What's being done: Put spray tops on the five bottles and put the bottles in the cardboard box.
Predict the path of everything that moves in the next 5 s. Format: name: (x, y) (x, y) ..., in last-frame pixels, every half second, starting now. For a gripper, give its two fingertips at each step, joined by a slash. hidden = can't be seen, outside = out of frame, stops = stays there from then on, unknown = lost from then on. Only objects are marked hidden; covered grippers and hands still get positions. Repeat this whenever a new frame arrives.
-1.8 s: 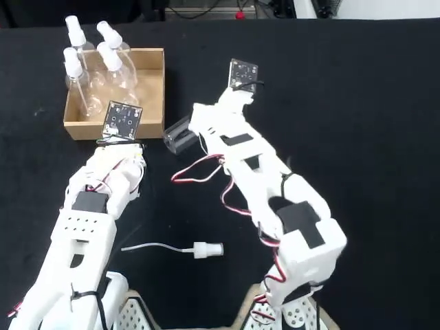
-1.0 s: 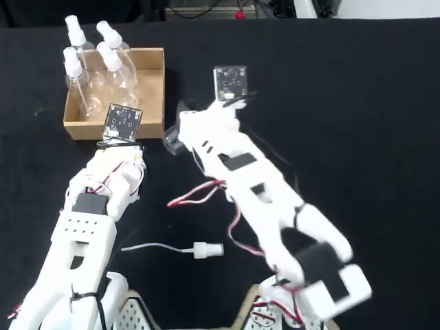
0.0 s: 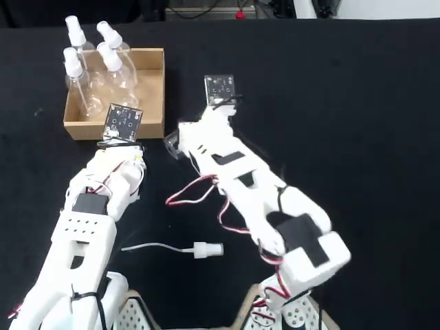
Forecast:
clear plastic bottle: (194, 132) (197, 138) (190, 130) (190, 130) (192, 135) (200, 157) (201, 193) (201, 193) (201, 193) (199, 194) (194, 196)
left gripper: (127, 162)/(138, 164) (127, 162)/(138, 164) (127, 162)/(138, 164) (127, 162)/(138, 164) (127, 162)/(138, 164) (127, 162)/(138, 164) (127, 161)/(139, 164) (133, 164)/(148, 172) (173, 181)/(181, 206) (197, 190)/(200, 224) (195, 188)/(201, 220)
right gripper: (182, 120)/(199, 121) (204, 129)/(219, 125) (182, 110)/(198, 110) (175, 102)/(192, 106) (176, 111)/(193, 115) (194, 145)/(208, 145) (223, 170)/(236, 168) (269, 171)/(282, 169) (287, 189)/(299, 187) (302, 202)/(314, 200) (314, 208)/(325, 207)

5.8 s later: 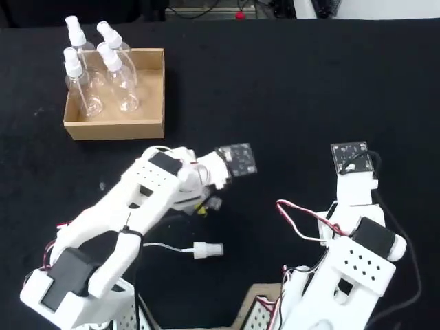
clear plastic bottle: (186, 200) (163, 198) (150, 195) (147, 189) (146, 190) (149, 189) (151, 189) (148, 187) (144, 184) (140, 181) (128, 188)
left gripper: (192, 184)/(203, 213) (169, 179)/(186, 198) (147, 174)/(161, 190) (145, 172)/(152, 199) (147, 174)/(154, 204) (151, 175)/(160, 205) (157, 173)/(169, 203) (152, 171)/(166, 199) (144, 168)/(161, 192) (136, 165)/(158, 184) (122, 169)/(151, 181)
right gripper: (332, 217)/(343, 217) (332, 217)/(343, 217) (332, 217)/(343, 217) (330, 218)/(341, 218) (329, 219)/(340, 219) (329, 219)/(340, 219) (329, 219)/(340, 219) (329, 219)/(340, 219) (318, 214)/(330, 213) (306, 207)/(317, 205) (275, 207)/(287, 200)

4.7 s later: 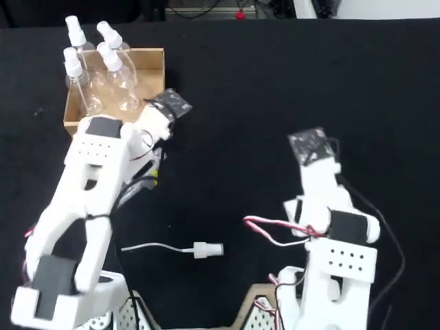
clear plastic bottle: (138, 180) (122, 194) (89, 189) (81, 190) stops
white spray top with tube: (187, 250) (187, 250) (187, 250) (187, 250) (188, 250) (201, 243) (222, 230) (247, 206) (254, 193) stops
left gripper: (133, 164)/(156, 181) (115, 173)/(148, 181) (76, 172)/(111, 172) (68, 173)/(103, 172) stops
right gripper: (300, 204)/(312, 202) (258, 209)/(269, 199) (208, 252)/(219, 232) (201, 260)/(207, 239) (202, 259)/(206, 243) (215, 251)/(220, 238) (235, 241)/(242, 228) (261, 217)/(266, 203) (266, 201)/(277, 188) (261, 193)/(283, 186) (255, 194)/(280, 190)

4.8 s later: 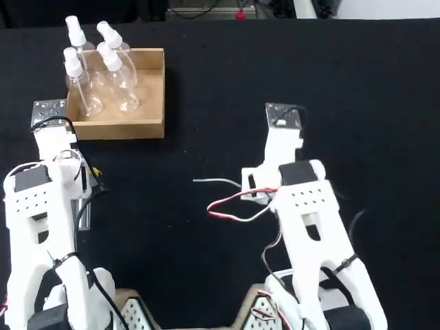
clear plastic bottle: (80, 190) (80, 190) (80, 190) (80, 190) (80, 190) (80, 190) (80, 190) (80, 190) (80, 190) (104, 187) (128, 185)
white spray top with tube: (255, 190) (255, 190) (259, 195) (262, 200) (265, 204) (259, 186) (261, 180) (262, 180) (262, 179) (271, 153) (279, 126)
left gripper: (67, 173)/(101, 173) (67, 173)/(101, 173) (67, 173)/(101, 173) (67, 173)/(102, 173) (67, 173)/(102, 173) (67, 173)/(102, 173) (67, 173)/(102, 173) (67, 173)/(102, 173) (67, 173)/(102, 173) (94, 170)/(127, 174) (120, 166)/(153, 176)
right gripper: (256, 193)/(283, 189) (252, 195)/(276, 192) (254, 194)/(275, 192) (255, 193)/(273, 192) (256, 193)/(272, 192) (249, 177)/(265, 172) (250, 171)/(266, 166) (251, 171)/(267, 166) (252, 171)/(267, 167) (262, 141)/(279, 139) (273, 110)/(291, 111)

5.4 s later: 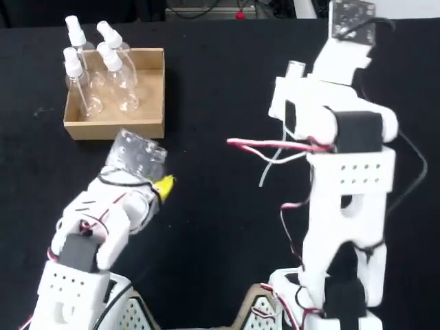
clear plastic bottle: (146, 182) (159, 184) stops
white spray top with tube: (286, 105) (269, 92) (230, 74) (206, 72) (195, 81) (189, 85) (185, 90) (181, 113) (177, 137) (174, 156) (172, 158)
left gripper: (141, 163)/(173, 177) (156, 163)/(186, 181) stops
right gripper: (282, 85)/(300, 88) (260, 72)/(283, 77) (217, 55)/(243, 60) (194, 53)/(220, 58) (183, 62)/(209, 67) (177, 66)/(203, 70) (173, 71)/(199, 76) (170, 97)/(195, 102) (166, 123)/(191, 127) (163, 146)/(188, 148) (160, 152)/(186, 146)

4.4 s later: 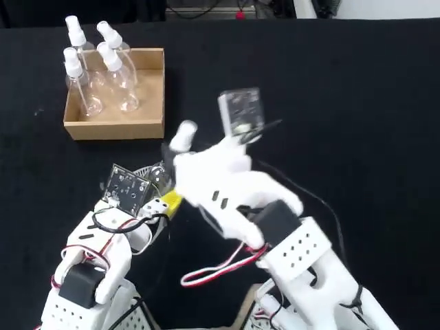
clear plastic bottle: (159, 184) (159, 184) (159, 184) (157, 183) (154, 182) (154, 181) (154, 181) (151, 180) (139, 173) (126, 165) (119, 161)
white spray top with tube: (174, 155) (172, 157) (170, 159) (168, 159) (164, 157) (163, 157) (163, 157) (159, 155) (145, 145) (131, 135) (122, 129)
left gripper: (157, 164)/(186, 181) (157, 164)/(186, 181) (157, 164)/(186, 181) (155, 162)/(184, 180) (151, 159)/(180, 176) (151, 158)/(180, 175) (151, 158)/(180, 175) (148, 156)/(177, 172) (132, 148)/(165, 158) (117, 139)/(154, 144) (107, 133)/(146, 136)
right gripper: (164, 144)/(188, 148) (160, 151)/(186, 147) (157, 157)/(184, 145) (155, 157)/(185, 143) (154, 155)/(185, 139) (186, 133)/(209, 120) (188, 108)/(197, 104) (182, 116)/(191, 113) (203, 119)/(214, 116) (224, 122)/(236, 120) (237, 124)/(249, 122)

